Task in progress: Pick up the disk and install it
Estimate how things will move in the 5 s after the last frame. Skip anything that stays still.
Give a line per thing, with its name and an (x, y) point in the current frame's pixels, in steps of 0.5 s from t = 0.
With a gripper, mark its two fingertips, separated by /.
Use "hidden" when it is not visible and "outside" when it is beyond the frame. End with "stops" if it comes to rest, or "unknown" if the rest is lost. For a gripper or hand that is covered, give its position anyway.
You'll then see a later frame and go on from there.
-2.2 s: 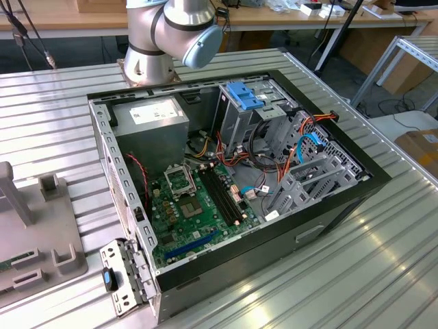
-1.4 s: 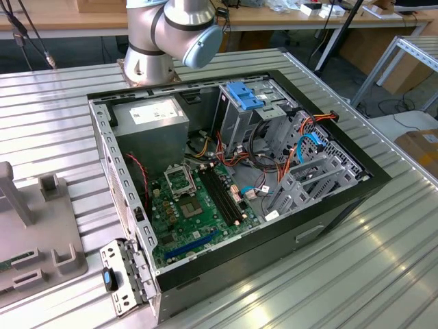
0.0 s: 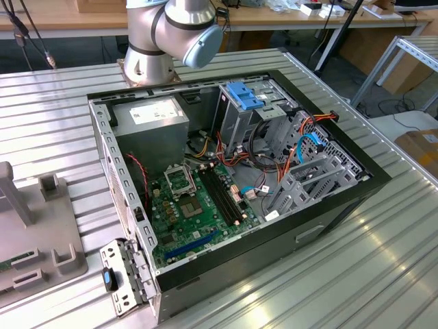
hard disk in blue caddy: hidden hidden hidden (0, 55) (0, 54) (0, 53) (0, 52) (3, 49) (7, 47) (16, 46) (24, 46)

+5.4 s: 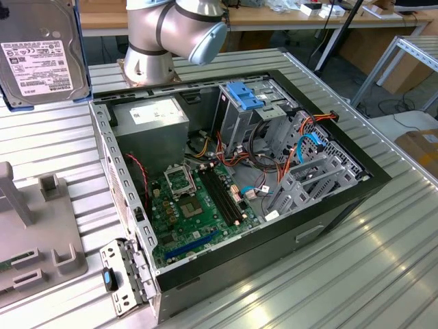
hard disk in blue caddy: (31, 45) (41, 44) (52, 44) (62, 43) (71, 42) (75, 42) (75, 42) (76, 42) (81, 41) (92, 40) (102, 40)
black robot gripper: (1, 19)/(3, 11) (12, 18)/(14, 11) (23, 18)/(25, 10) (34, 17)/(36, 10) (43, 17)/(45, 10) (48, 17)/(50, 10) (48, 17)/(50, 10) (48, 17)/(50, 10) (54, 17)/(56, 9) (68, 17)/(69, 9) (81, 16)/(81, 9)

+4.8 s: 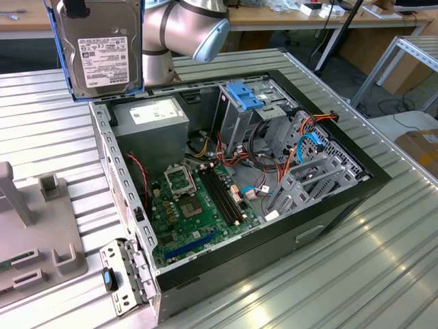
hard disk in blue caddy: (99, 40) (104, 39) (106, 39) (106, 39) (109, 39) (112, 39) (116, 39) (119, 38) (123, 38) stops
black robot gripper: (77, 16)/(77, 9) (82, 16)/(83, 9) (84, 16)/(85, 9) (84, 16)/(85, 9) (88, 16)/(88, 9) (92, 16)/(92, 9) (96, 16)/(96, 9) (100, 16)/(100, 9) (105, 16)/(105, 9) stops

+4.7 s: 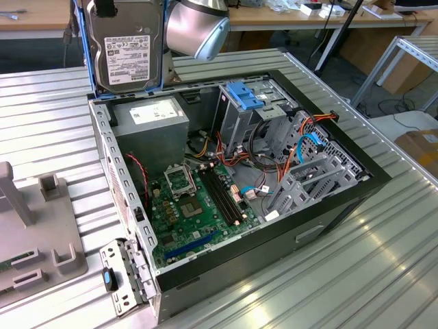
hard disk in blue caddy: (125, 38) (125, 38) (126, 38) (127, 38) (128, 38) (128, 38) (131, 38) (132, 38) (133, 38) (137, 37) (141, 37)
black robot gripper: (106, 16)/(106, 9) (107, 16)/(106, 9) (108, 16)/(107, 9) (109, 16)/(108, 9) (110, 16)/(109, 9) (110, 16)/(109, 9) (114, 16)/(113, 9) (115, 16)/(115, 9) (116, 16)/(115, 9) (121, 16)/(120, 9) (126, 16)/(125, 9)

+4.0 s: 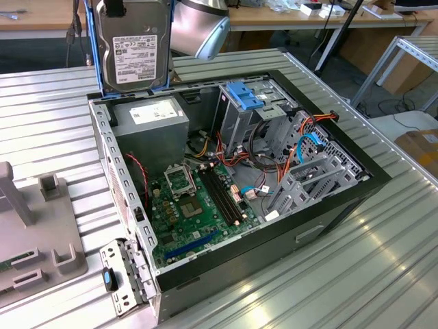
hard disk in blue caddy: (133, 38) (137, 37) (141, 37) (146, 37) (150, 37) (153, 39) (154, 40) (155, 40) stops
black robot gripper: (116, 16)/(115, 9) (121, 16)/(120, 9) (126, 16)/(125, 9) (131, 16)/(130, 8) (136, 16)/(134, 9) (139, 18)/(137, 10) (140, 19)/(138, 11) (141, 20)/(139, 12) stops

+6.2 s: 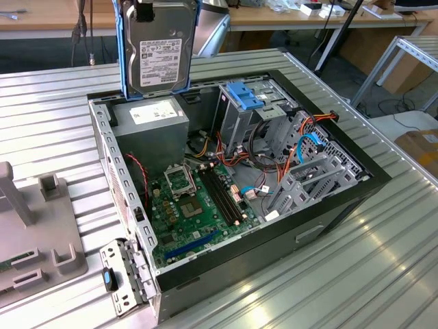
hard disk in blue caddy: (159, 42) (159, 42) (163, 45) (169, 49) (174, 57) (180, 64) (185, 71) (185, 71) (188, 71) (193, 71) (204, 78)
black robot gripper: (145, 21)/(143, 14) (145, 21)/(143, 14) (149, 24)/(147, 17) (157, 29)/(154, 21) (163, 37)/(160, 28) (168, 44)/(165, 35) (174, 51)/(170, 42) (174, 52)/(171, 42) (177, 52)/(174, 42) (184, 51)/(180, 42) (196, 60)/(192, 50)

